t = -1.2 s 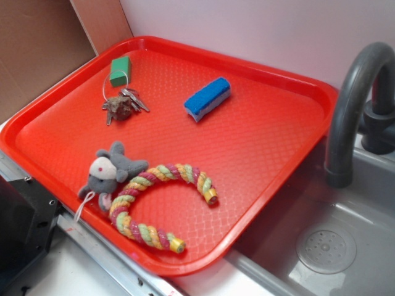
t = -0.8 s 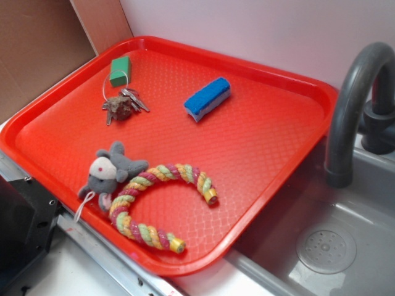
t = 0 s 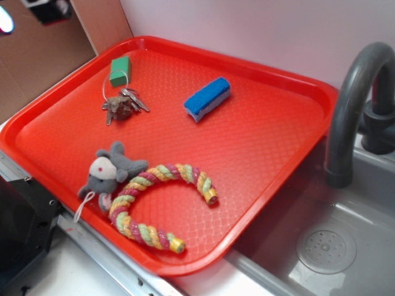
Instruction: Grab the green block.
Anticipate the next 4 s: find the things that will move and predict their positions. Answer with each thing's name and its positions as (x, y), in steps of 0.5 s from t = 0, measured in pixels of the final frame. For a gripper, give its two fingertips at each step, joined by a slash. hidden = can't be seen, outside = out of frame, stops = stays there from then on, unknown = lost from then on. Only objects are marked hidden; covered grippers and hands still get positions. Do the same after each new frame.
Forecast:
green block: (120, 72) (120, 72) (120, 72) (120, 72) (119, 72) (116, 73) (114, 75) (93, 59) (75, 25)
keys on wire ring: (125, 101) (125, 101) (125, 101) (125, 101) (125, 101) (125, 101) (125, 101) (114, 101) (111, 104)
robot's right gripper: (14, 26)/(61, 13) (55, 37)/(96, 21) (80, 46)/(118, 31) (98, 68)/(133, 53) (103, 81)/(137, 66) (108, 84)/(137, 74) (109, 86)/(136, 78) (93, 62)/(124, 57) outside

